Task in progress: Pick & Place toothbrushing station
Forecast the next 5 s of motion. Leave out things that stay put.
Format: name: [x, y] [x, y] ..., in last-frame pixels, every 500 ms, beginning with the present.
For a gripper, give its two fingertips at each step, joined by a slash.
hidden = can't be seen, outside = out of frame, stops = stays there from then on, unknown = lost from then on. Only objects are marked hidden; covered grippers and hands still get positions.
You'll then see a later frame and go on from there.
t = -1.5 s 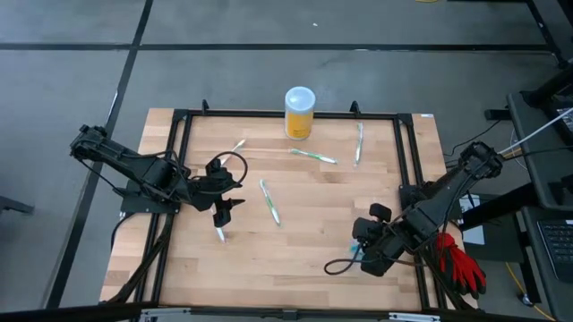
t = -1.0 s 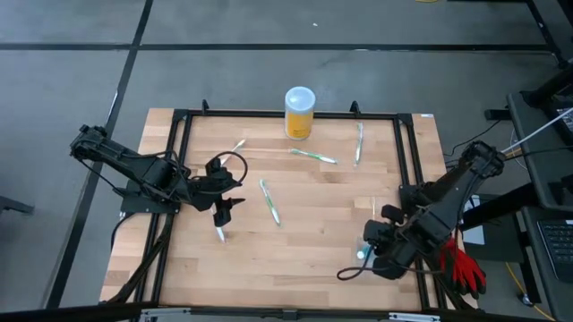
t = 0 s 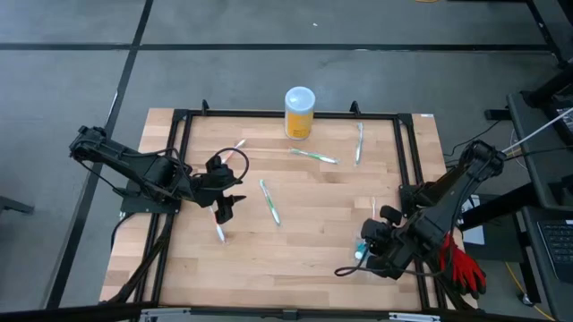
clear toothbrush holder with two small bottles: [362, 251] [361, 255] [360, 258] [359, 260] [358, 262] [358, 264] [358, 265] [358, 265] hidden hidden [359, 265]
robot's right gripper: [367, 245]/[369, 239] [371, 253]/[371, 246] [365, 256]/[366, 249] [362, 256]/[362, 250] [358, 256]/[359, 250] [359, 260]/[360, 254] [356, 262]/[358, 255] [354, 265]/[357, 254] [348, 258]/[352, 248] [346, 246]/[351, 237] [341, 233]/[346, 225]

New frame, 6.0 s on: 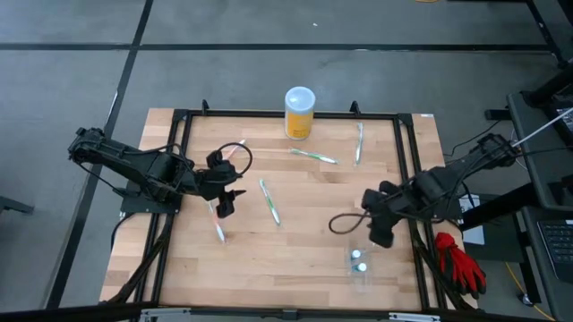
clear toothbrush holder with two small bottles: [359, 265] [359, 265] [359, 265] [359, 265] [359, 265] [359, 264] [357, 261] [354, 257] [349, 255] [342, 252] [339, 249]
robot's right gripper: [369, 227]/[371, 218] [363, 233]/[362, 222] [354, 239]/[353, 229] [350, 236]/[351, 226] [353, 236]/[354, 226] [354, 237]/[355, 227] [349, 234]/[351, 225] [345, 227]/[349, 219] [345, 225]/[349, 221] [344, 222]/[348, 219] [341, 220]/[345, 217]

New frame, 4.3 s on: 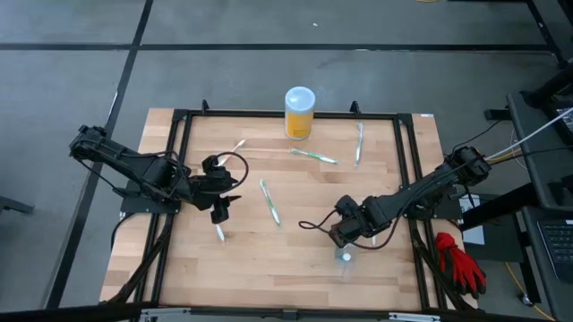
robot's left gripper: [237, 182]/[240, 196] [237, 182]/[240, 196] [237, 182]/[240, 196] [237, 182]/[240, 196] [237, 169]/[245, 179] [240, 182]/[249, 180] [251, 142]/[260, 144] [231, 143]/[238, 146] [239, 136]/[246, 142] [241, 137]/[248, 143] [244, 139]/[247, 142]
robot's right gripper: [345, 224]/[349, 221] [341, 220]/[345, 217] [341, 220]/[345, 217] [340, 219]/[346, 214] [340, 161]/[348, 158] [332, 150]/[337, 146] stops

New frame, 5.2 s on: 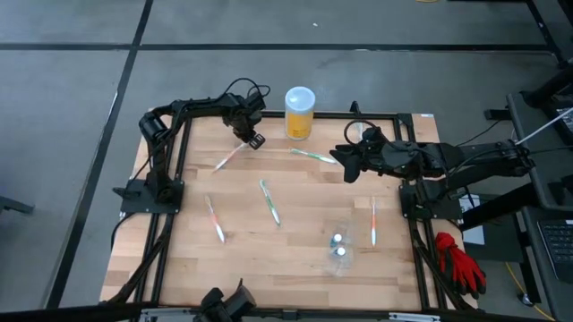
pink and white toothbrush: [230, 156] [253, 143] [295, 168] [314, 191] [330, 210] [336, 214] [342, 221] [342, 219] [342, 217] [342, 215] [338, 203]
robot's left gripper: [248, 142]/[248, 142] [264, 128]/[264, 128] [295, 151]/[295, 151] [325, 176]/[325, 176] [335, 189]/[335, 189] [342, 195]/[342, 195] [347, 204]/[347, 204] [349, 200]/[349, 200] [350, 199]/[350, 199] [347, 195]/[347, 195] [343, 189]/[343, 189]
robot's right gripper: [330, 152]/[336, 147] [341, 147]/[346, 143] [348, 142]/[353, 138] [350, 138]/[354, 135] [350, 138]/[354, 134] [350, 137]/[355, 133] [350, 136]/[355, 133] [348, 136]/[354, 132] [343, 145]/[348, 140] [345, 169]/[349, 164] [346, 175]/[347, 168]

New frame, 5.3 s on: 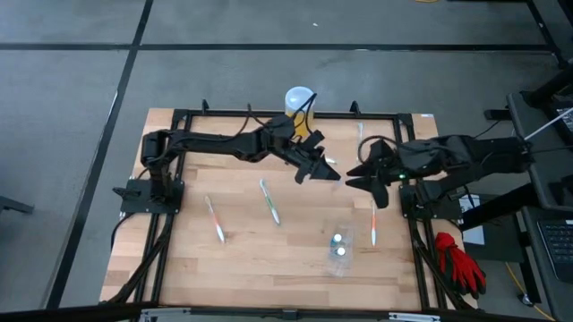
pink and white toothbrush: [335, 194] [334, 192] [333, 191] [328, 189] [329, 189] [334, 192] [346, 210] [350, 220] [349, 225] [347, 227] [343, 223]
robot's left gripper: [339, 179]/[339, 179] [339, 179]/[339, 179] [337, 178]/[337, 178] [334, 177]/[334, 177] [331, 177]/[331, 177] [322, 163]/[320, 164] [291, 137]/[289, 139] [275, 139]/[274, 142] [274, 148]/[272, 151] [274, 155]/[272, 158] [270, 154]/[268, 157]
robot's right gripper: [346, 184]/[347, 175] [337, 182]/[339, 173] [338, 181]/[339, 178] [339, 181]/[339, 180] [338, 180]/[338, 180] [341, 181]/[341, 180] [357, 198]/[357, 198] [355, 210]/[355, 210] [358, 214]/[358, 214] [358, 216]/[358, 216] [352, 217]/[353, 216]

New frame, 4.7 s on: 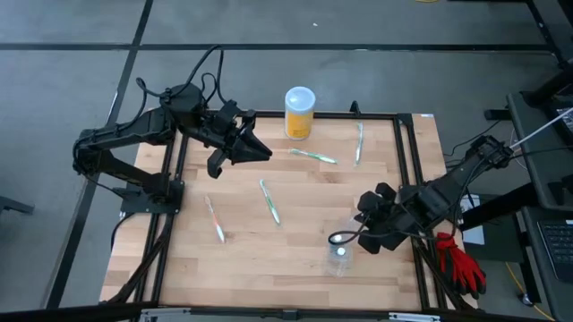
pink and white toothbrush: [346, 228] [341, 220] stops
robot's left gripper: [272, 155]/[270, 158] [269, 154]/[267, 157] [270, 143]/[269, 146] [262, 121]/[262, 123] [263, 129]/[263, 131] stops
robot's right gripper: [356, 218]/[356, 218] [353, 216]/[357, 211] [376, 208]/[386, 203] [374, 211]/[384, 211] [368, 210]/[377, 211] [370, 213]/[379, 213] [369, 216]/[377, 216] [371, 216]/[374, 216] [366, 216]/[366, 216] [365, 211]/[365, 211] [361, 216]/[364, 216]

